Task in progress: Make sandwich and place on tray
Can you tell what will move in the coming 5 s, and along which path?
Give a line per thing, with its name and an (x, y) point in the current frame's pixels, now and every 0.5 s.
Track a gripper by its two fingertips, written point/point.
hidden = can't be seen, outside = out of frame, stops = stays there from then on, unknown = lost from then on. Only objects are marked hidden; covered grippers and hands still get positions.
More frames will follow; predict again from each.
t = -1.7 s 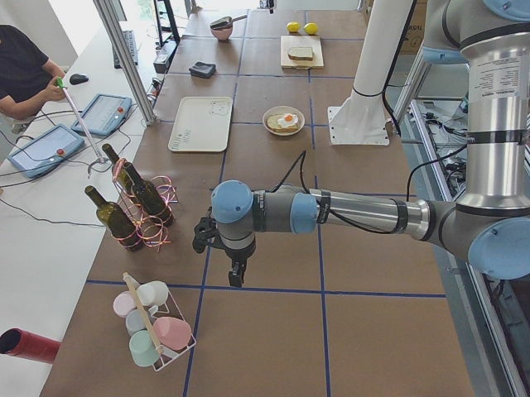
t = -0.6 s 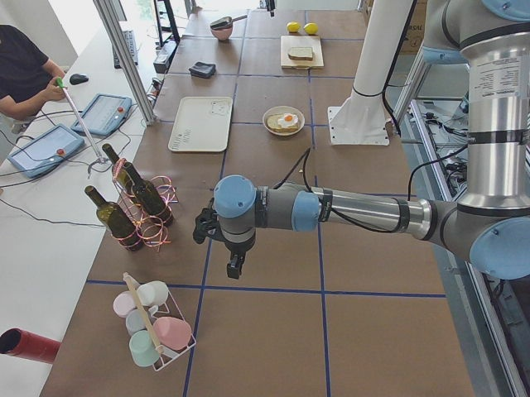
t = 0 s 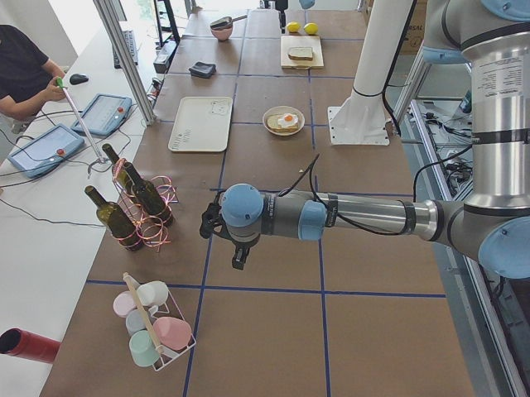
bread slice: (301, 53) (301, 53) (301, 53) (301, 53) (300, 54) (300, 54) (300, 54) (301, 53) (298, 74) (294, 96) (290, 112)
robot's right gripper: (286, 38)/(285, 33) (294, 48)/(295, 43) (300, 53)/(301, 48) (303, 55)/(303, 53) (303, 55)/(303, 54) (303, 55)/(303, 54) (304, 54)/(304, 54) (302, 52)/(302, 52) (286, 69)/(286, 69) (292, 102)/(292, 102) (290, 111)/(290, 110)

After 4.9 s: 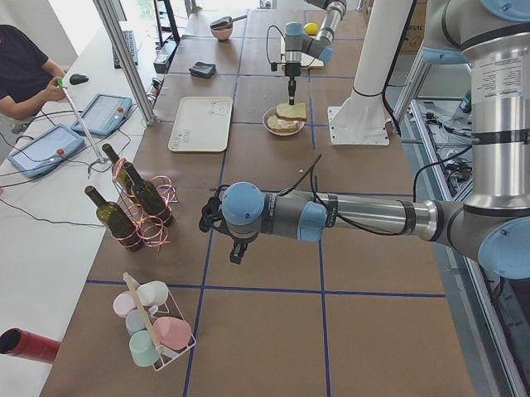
robot's left gripper: (240, 254)/(250, 226) (240, 254)/(250, 226) (239, 254)/(250, 226) (239, 253)/(250, 225) (241, 228)/(249, 202) (257, 176)/(258, 155) (280, 148)/(279, 135) (284, 140)/(283, 132) (288, 140)/(287, 133) stops
robot's right gripper: (292, 109)/(292, 109) (287, 113)/(287, 113) (285, 113)/(285, 113) (284, 115)/(284, 113) (279, 105)/(281, 102) (260, 74)/(264, 73) (256, 60)/(261, 59) stops

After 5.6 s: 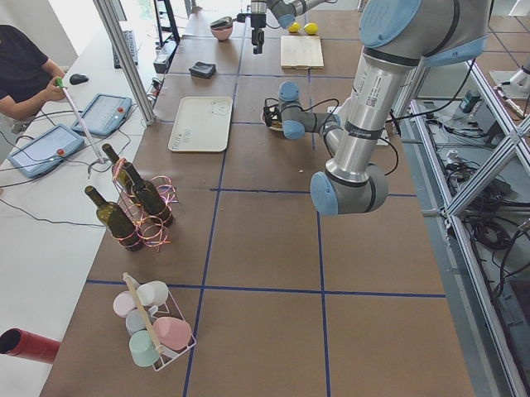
bread slice: (282, 114) (255, 110) (227, 108) (196, 111) (199, 112) (204, 113) (207, 113) stops
white plate with egg toast: (282, 118) (255, 113) (227, 111) (196, 114) (200, 115) (205, 116) stops
robot's left gripper: (287, 133)/(287, 132) (268, 124)/(267, 123) (231, 120)/(230, 120) (213, 124)/(213, 123) (218, 124)/(217, 123) (224, 126)/(223, 125) (226, 128)/(222, 123) (235, 132)/(230, 125) (251, 146)/(249, 138) (244, 194)/(246, 184) (229, 249)/(236, 237)
robot's right gripper: (258, 58)/(262, 58) (260, 56)/(264, 56) (263, 53)/(267, 53) (264, 53)/(268, 53) (264, 53)/(268, 53) (264, 53)/(268, 53) (264, 53)/(268, 53) (262, 48)/(266, 48) (258, 31)/(263, 31) (263, 23)/(266, 20) (267, 14)/(267, 9)

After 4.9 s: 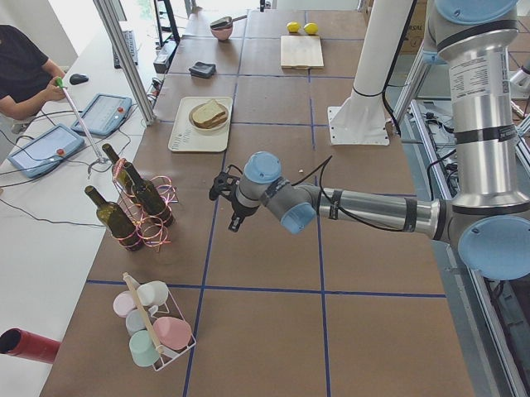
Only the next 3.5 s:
robot's left gripper: (231, 236)/(237, 224) (235, 266)/(241, 251) (246, 278)/(255, 250) (247, 280)/(256, 251) (241, 281)/(251, 253) (254, 287)/(261, 258) stops

